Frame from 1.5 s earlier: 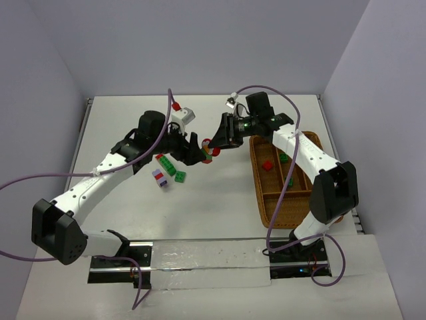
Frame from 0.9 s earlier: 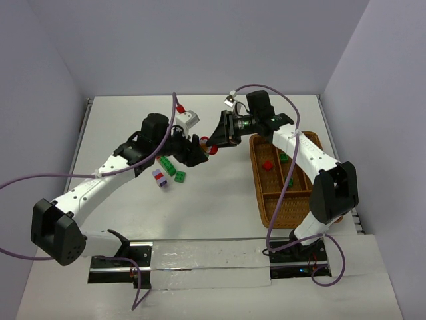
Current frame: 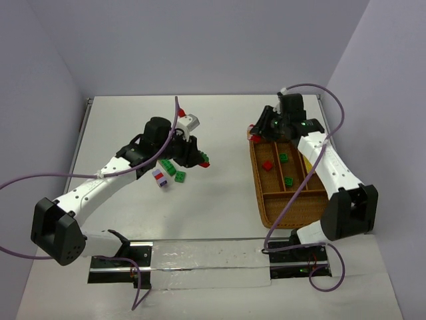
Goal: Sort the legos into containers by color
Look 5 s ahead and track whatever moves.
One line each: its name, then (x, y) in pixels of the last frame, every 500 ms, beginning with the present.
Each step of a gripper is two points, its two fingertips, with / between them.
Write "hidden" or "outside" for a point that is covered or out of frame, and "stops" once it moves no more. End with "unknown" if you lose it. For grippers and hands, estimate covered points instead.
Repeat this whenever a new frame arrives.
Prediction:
red rounded lego with flower print: (254, 134) (260, 141) (265, 147) (266, 153) (263, 155) hidden (263, 155) stops
green lego brick: (204, 157) (205, 152) (205, 147) (210, 147) (210, 143) (209, 140) (208, 141) (207, 146) (205, 149) stops
red curved lego: (203, 163) (204, 158) (205, 153) (210, 153) (210, 150) (209, 146) (208, 148) (208, 153) (206, 158) (204, 160) (203, 160)
robot's left gripper: (199, 156)/(204, 160) (199, 150)/(205, 152) (199, 145)/(205, 146) (205, 147)/(210, 149) (206, 143)/(210, 144) (206, 140)/(209, 140) (203, 140)/(207, 140) (204, 148)/(206, 149) (204, 151)/(206, 153) stops
robot's right gripper: (251, 133)/(257, 136) (267, 152)/(275, 154) (263, 148)/(276, 151) (240, 141)/(249, 138) (215, 156)/(222, 148) (211, 156)/(220, 146) (220, 147)/(230, 139) (213, 151)/(220, 143) (207, 155)/(212, 149) (205, 160)/(206, 156) (204, 159)/(205, 156)

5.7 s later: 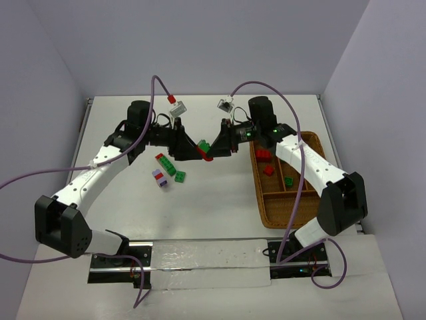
green lego brick: (204, 146) (204, 145) (204, 144) (203, 145) (213, 146) (249, 143) (282, 144) (289, 160) (287, 165) (287, 165) hidden
red curved lego: (205, 155) (205, 153) (206, 153) (205, 155) (205, 155) (206, 153) (211, 151) (233, 148) (256, 154) (270, 161) hidden
robot's left gripper: (199, 148)/(202, 156) (200, 147)/(202, 153) (202, 149)/(203, 152) (201, 151)/(202, 154) (201, 152)/(202, 155) (201, 154)/(202, 157) (205, 148)/(207, 150) (224, 146)/(228, 147) (257, 146)/(261, 146) (260, 158)/(273, 156) (231, 137)/(250, 139)
robot's right gripper: (206, 155)/(207, 152) (206, 153)/(207, 150) (206, 153)/(207, 150) (206, 154)/(207, 149) (205, 152)/(206, 149) (224, 136)/(227, 134) (278, 146)/(285, 149) (288, 157)/(300, 164) (295, 145)/(309, 153) (301, 139)/(316, 149) (270, 129)/(293, 135)

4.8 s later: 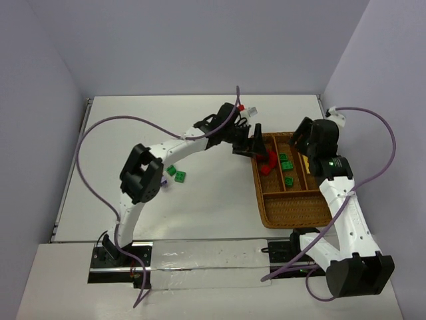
small green square lego: (180, 177) (180, 177) (180, 177) (180, 177) hidden hidden hidden hidden hidden (293, 173) (293, 173)
robot's left gripper: (253, 155)/(267, 154) (178, 138)/(198, 136) (111, 155)/(129, 142) (111, 155)/(130, 142) (114, 157)/(133, 144) (116, 157)/(135, 145) (118, 157)/(136, 145) (122, 155)/(141, 145) (123, 156)/(142, 145) (125, 162)/(144, 152) (146, 175)/(166, 169)
robot's right gripper: (293, 136)/(309, 145) (234, 134)/(258, 133) (175, 164)/(195, 157) (177, 178)/(195, 174) (176, 178)/(190, 175) (183, 176)/(196, 173) (188, 169)/(195, 167) (266, 145)/(273, 148) (287, 164)/(296, 169) (264, 139)/(282, 144) (222, 136)/(240, 136)

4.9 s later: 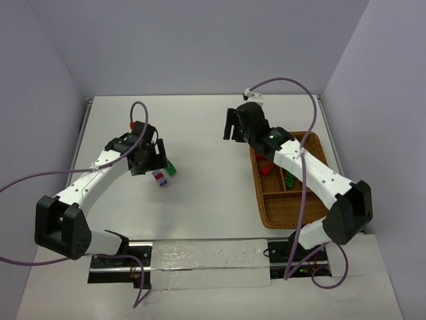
purple square lego: (162, 181) (162, 181) (162, 179) (164, 171) (171, 158) (179, 145) (183, 136) (184, 137) (200, 146) (257, 150) (284, 166)
purple square lego: (156, 173) hidden hidden hidden hidden hidden (182, 124) (183, 125) (182, 124) (184, 126) (188, 128)
red rectangular lego: (159, 177) (159, 177) (159, 177) hidden hidden hidden (187, 130) (188, 131) (186, 131) (189, 133) (192, 136)
robot's left gripper: (145, 172)/(165, 167) (148, 180)/(164, 174) (153, 180)/(162, 176) (165, 161)/(171, 159) (185, 136)/(190, 133) (182, 131)/(187, 127) (181, 132)/(187, 128) (179, 132)/(184, 128) (179, 132)/(185, 128) (180, 132)/(185, 129) (186, 136)/(191, 134)
robot's right gripper: (227, 130)/(245, 131) (223, 137)/(241, 137) (224, 140)/(243, 140) (222, 140)/(241, 139) (214, 136)/(232, 134) (191, 141)/(208, 140) (182, 136)/(193, 136) (181, 135)/(187, 135) (196, 145)/(203, 143) (263, 143)/(271, 145) (287, 160)/(293, 164)

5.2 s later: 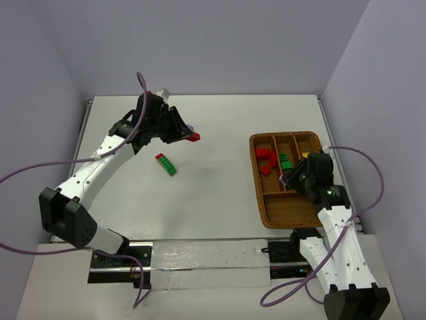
purple square lego: (284, 179) (284, 200) (271, 203) stops
purple square lego: (189, 129) (190, 130) (194, 133) (212, 144) (218, 147) (218, 147) (217, 148) (216, 147) (217, 143) (241, 160) (284, 198)
red rectangular lego: (192, 137) (193, 137) (197, 140) (216, 153) (221, 157) (221, 157) (219, 157) (218, 156) (217, 156) (220, 156) (230, 156)
robot's left gripper: (186, 136)/(192, 134) (187, 137)/(193, 134) (189, 138)/(194, 136) (209, 151)/(213, 151) (214, 153)/(218, 153) (214, 152)/(217, 153) (212, 153)/(216, 154) (211, 152)/(215, 153) (210, 151)/(214, 152) (208, 156)/(212, 157) (224, 153)/(228, 154)
robot's right gripper: (285, 177)/(291, 182) (285, 198)/(291, 203) (281, 194)/(295, 205) (246, 151)/(259, 155) (218, 131)/(232, 136) (212, 138)/(224, 143) (212, 144)/(223, 149) (212, 143)/(219, 147) (212, 138)/(217, 143) (254, 138)/(260, 143) (283, 196)/(290, 201)

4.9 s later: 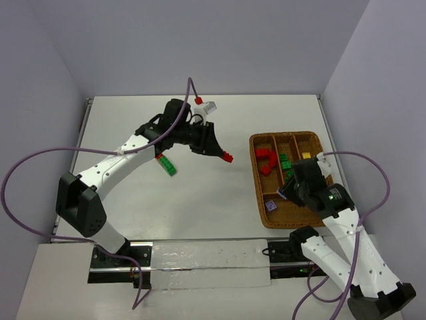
purple square lego: (282, 193) (287, 209) stops
red rectangular lego: (226, 157) (244, 155) (260, 156) (267, 163) (264, 167) stops
long green lego stack with red piece: (166, 165) (166, 165) (166, 165) (166, 165) (166, 165) (166, 165) (166, 165) (167, 162) (184, 152) (208, 140) (210, 138)
robot's left gripper: (219, 153)/(223, 154) (235, 147)/(239, 148) (256, 157)/(261, 157) (260, 155)/(275, 154) (205, 149)/(222, 147) (146, 158)/(165, 150) (158, 167)/(173, 161) (163, 165)/(169, 162) (185, 137)/(191, 136) (205, 140)/(207, 140) (207, 137)/(207, 137)
robot's right gripper: (282, 189)/(289, 194) (283, 201)/(296, 212) (292, 176)/(306, 187) (296, 169)/(311, 180) (292, 164)/(307, 174) (279, 160)/(294, 169) (275, 160)/(290, 169) (275, 161)/(290, 169) (247, 159)/(261, 164) (225, 138)/(235, 138) (212, 139)/(218, 138)

